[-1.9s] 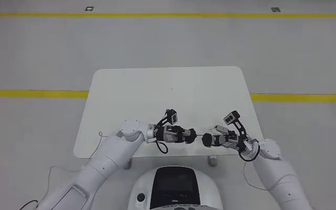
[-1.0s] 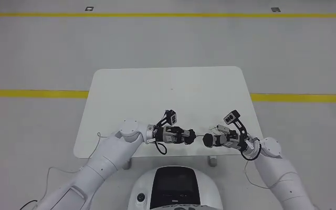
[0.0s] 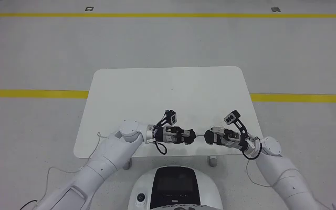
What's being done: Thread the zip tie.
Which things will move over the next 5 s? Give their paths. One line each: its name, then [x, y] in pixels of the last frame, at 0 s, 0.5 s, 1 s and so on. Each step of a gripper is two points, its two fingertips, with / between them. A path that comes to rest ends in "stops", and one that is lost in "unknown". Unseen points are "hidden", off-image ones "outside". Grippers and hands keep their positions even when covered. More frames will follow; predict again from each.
left gripper: [195, 135]/[195, 138] [195, 135]/[195, 138] [195, 135]/[195, 138] [195, 135]/[195, 138] [195, 135]/[195, 138] [195, 135]/[195, 138] [196, 133]/[194, 140] [197, 128]/[193, 145] [198, 127]/[194, 145] [202, 128]/[196, 146] [203, 126]/[198, 144]

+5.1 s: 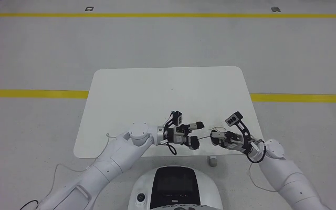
black zip tie: [202, 138] [201, 136] [201, 133] [201, 131] [200, 131] [200, 132] [199, 133] [199, 134] [198, 135] [197, 134] [195, 134]
left gripper: [203, 125]/[198, 143] [204, 124]/[199, 142] [204, 124]/[199, 142] [204, 124]/[199, 142] [204, 124]/[199, 141] [203, 123]/[199, 141] [203, 123]/[199, 140] [203, 125]/[200, 138] stops

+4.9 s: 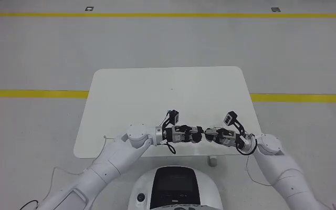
black zip tie: [195, 133] [195, 134] [195, 135] [194, 135] [194, 135] [194, 135] [192, 133] [190, 130] [189, 126] [189, 123] [189, 119]
left gripper: [203, 131]/[201, 136] [203, 133]/[202, 136] [203, 134]/[202, 136] [202, 134]/[202, 136] [202, 134]/[202, 136] [202, 134]/[202, 136] [201, 131]/[200, 134] [199, 128]/[198, 130] [198, 124]/[197, 126] [197, 120]/[197, 123] [197, 117]/[197, 119]
right gripper: [205, 132]/[205, 134] [205, 133]/[205, 135] [205, 133]/[205, 136] [204, 134]/[204, 136] [204, 134]/[204, 136] [204, 133]/[204, 136] [208, 130]/[205, 137] [212, 125]/[206, 138] [216, 123]/[208, 139] [218, 124]/[213, 138] [220, 125]/[218, 137]

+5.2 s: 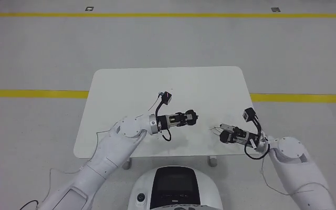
right gripper: [220, 125]/[220, 136] [223, 123]/[228, 132] [223, 125]/[232, 130] [223, 128]/[233, 130] [220, 131]/[232, 129] [215, 135]/[230, 125] [215, 137]/[230, 124] [213, 139]/[228, 123] [212, 139]/[226, 123] stops

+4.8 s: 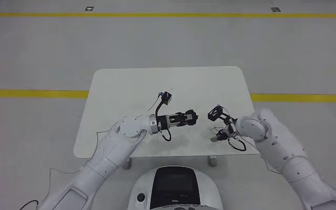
right gripper: [211, 140]/[225, 123] [211, 141]/[224, 125] [212, 140]/[223, 126] [215, 137]/[221, 128] [216, 134]/[219, 129] [216, 134]/[218, 130] [216, 135]/[218, 130] stops

